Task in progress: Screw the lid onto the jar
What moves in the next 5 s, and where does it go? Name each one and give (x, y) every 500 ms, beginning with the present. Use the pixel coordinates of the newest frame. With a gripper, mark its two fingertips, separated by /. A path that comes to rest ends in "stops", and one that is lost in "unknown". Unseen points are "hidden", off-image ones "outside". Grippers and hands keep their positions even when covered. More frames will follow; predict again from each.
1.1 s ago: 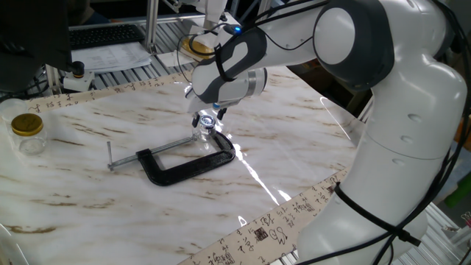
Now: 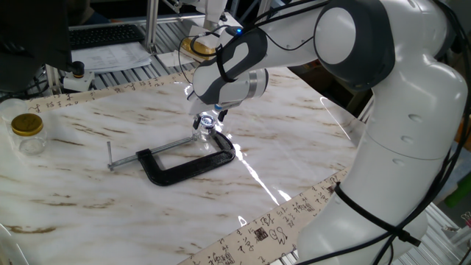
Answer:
robot gripper: (195, 127)/(220, 121) (199, 127)/(216, 122) (200, 127)/(216, 122) (200, 127)/(216, 122) (199, 125)/(216, 124) (198, 124)/(216, 125) (198, 122)/(216, 127) stops

